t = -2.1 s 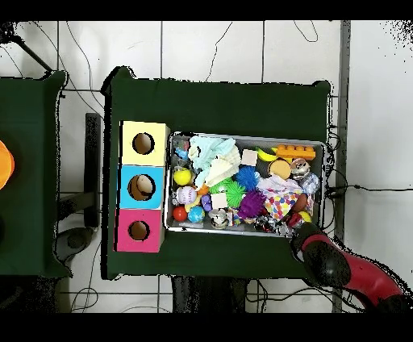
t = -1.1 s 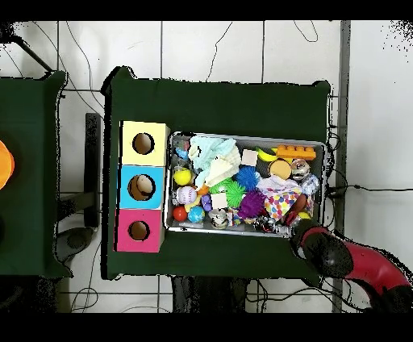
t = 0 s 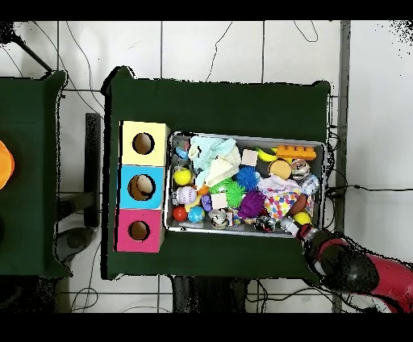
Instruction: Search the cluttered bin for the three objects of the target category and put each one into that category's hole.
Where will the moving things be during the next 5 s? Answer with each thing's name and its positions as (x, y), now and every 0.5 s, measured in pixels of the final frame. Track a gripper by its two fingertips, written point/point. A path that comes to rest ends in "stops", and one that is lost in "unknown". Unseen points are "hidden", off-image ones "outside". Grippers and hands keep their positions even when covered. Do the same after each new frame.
gripper: (299, 225)/(308, 232) (302, 225)/(311, 232) (297, 220)/(306, 227) (292, 217)/(302, 224) (272, 217)/(283, 222) (262, 218)/(273, 223) (265, 217)/(275, 221) (267, 214)/(277, 218) (270, 212)/(279, 217) (280, 206)/(290, 212) (288, 201)/(297, 207)

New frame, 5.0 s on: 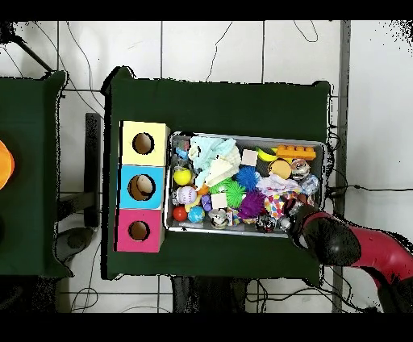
purple spiky ball: (252, 205) (251, 205) (252, 203) (254, 200) (254, 197) (255, 197) (256, 200) stops
gripper: (288, 201)/(297, 207) (275, 201)/(284, 208) (257, 201)/(267, 207) (255, 187)/(263, 192) (256, 184)/(265, 189) (257, 182)/(267, 186) (265, 184)/(276, 188) (270, 189)/(281, 193) (274, 193)/(285, 196) (273, 189)/(284, 192) (277, 189)/(280, 190)

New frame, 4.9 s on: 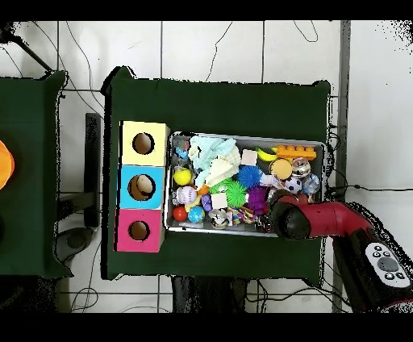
polka-dot cloth: (278, 193) (277, 192) (278, 190) (280, 189) (281, 190) (262, 194) (246, 203) (241, 213) (228, 220) (220, 223) (222, 226)
gripper: (274, 189)/(283, 191) (279, 189)/(279, 189) (279, 188)/(279, 188) (287, 191)/(287, 191) (292, 193)/(292, 193) (269, 194)/(269, 194) (250, 203)/(250, 203) (247, 216)/(247, 216) (242, 223)/(242, 223) (225, 226)/(225, 226) (231, 229)/(231, 229)

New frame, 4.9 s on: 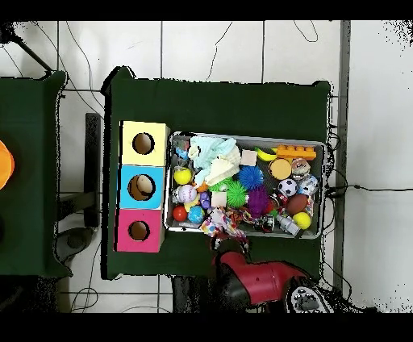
polka-dot cloth: (221, 225) (223, 230) (227, 232) (228, 231) (226, 231) (223, 233) (223, 234) (223, 234) (223, 236) (226, 240) (228, 241)
gripper: (230, 228)/(230, 228) (226, 232)/(238, 234) (228, 237)/(240, 239) (239, 238)/(251, 242) (247, 231)/(259, 235) (245, 221)/(258, 225) (244, 217)/(257, 221) (233, 218)/(246, 221) (222, 219)/(234, 222) (221, 224)/(233, 227) (222, 223)/(234, 225)

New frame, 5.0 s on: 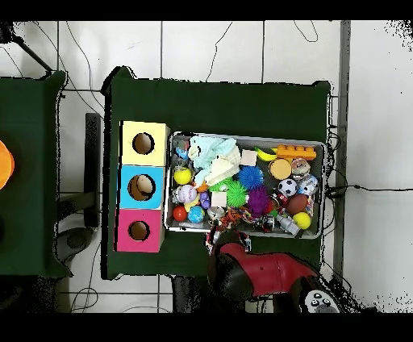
gripper: (222, 223)/(234, 225) (226, 224)/(238, 227) (227, 225)/(239, 228) (227, 228)/(239, 231) (228, 224)/(240, 227) (228, 223)/(240, 226) (228, 223)/(240, 226) (229, 223)/(241, 226) (235, 226)/(236, 227) stops

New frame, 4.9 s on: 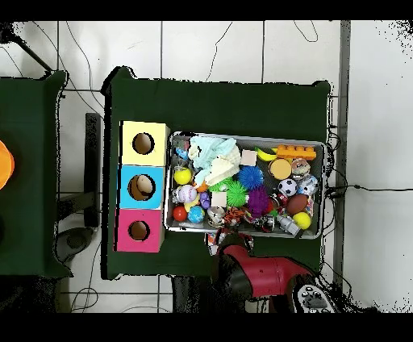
gripper: (234, 226)/(235, 227) (229, 225)/(241, 228) (232, 223)/(244, 227) (238, 219)/(250, 223) (240, 216)/(252, 220) (240, 214)/(252, 218) (229, 210)/(241, 214) (224, 210)/(235, 215) (230, 215)/(240, 221) (233, 217)/(243, 223) (234, 217)/(244, 223)

